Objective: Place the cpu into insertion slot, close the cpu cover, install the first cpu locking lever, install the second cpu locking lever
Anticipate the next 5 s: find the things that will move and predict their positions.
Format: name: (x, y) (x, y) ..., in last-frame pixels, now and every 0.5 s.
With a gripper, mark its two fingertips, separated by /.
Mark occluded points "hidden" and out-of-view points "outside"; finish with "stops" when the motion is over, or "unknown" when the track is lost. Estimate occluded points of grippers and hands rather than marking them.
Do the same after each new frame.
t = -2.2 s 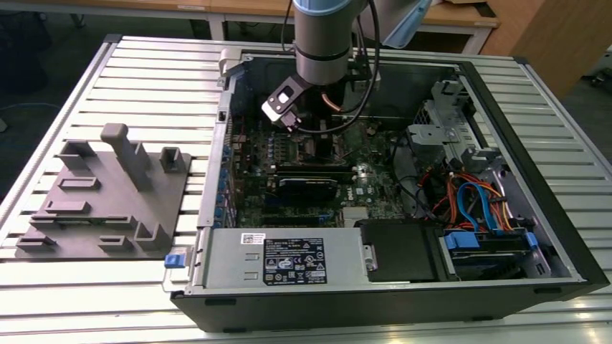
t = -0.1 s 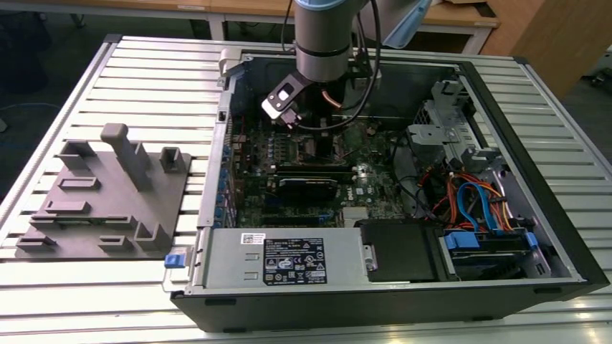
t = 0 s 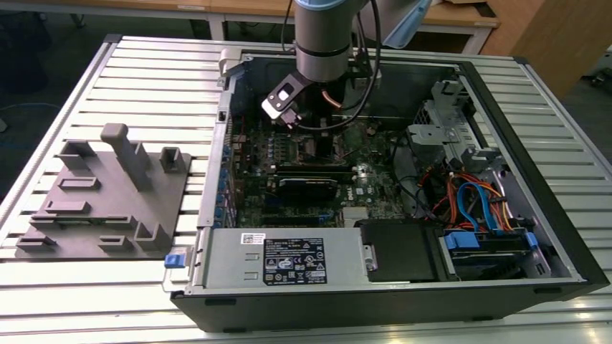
gripper: (320, 164)/(317, 142) (320, 162)/(318, 140) (320, 156)/(318, 144) (319, 153)/(318, 147) (319, 150)/(319, 150) (319, 150)/(319, 150) (319, 150)/(319, 150) (319, 150)/(319, 150) (317, 150)/(317, 150) stops

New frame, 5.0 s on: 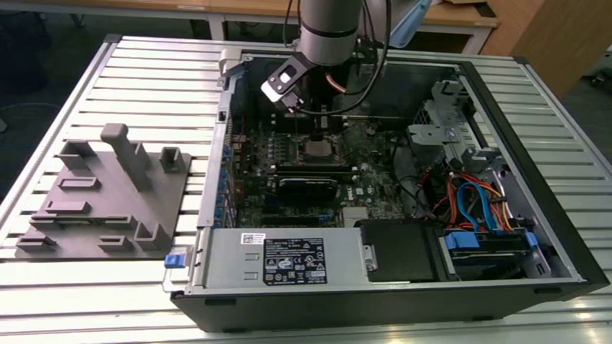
gripper: (316, 146)/(316, 146) (317, 141)/(317, 141) (317, 138)/(317, 138) (318, 134)/(318, 134) stops

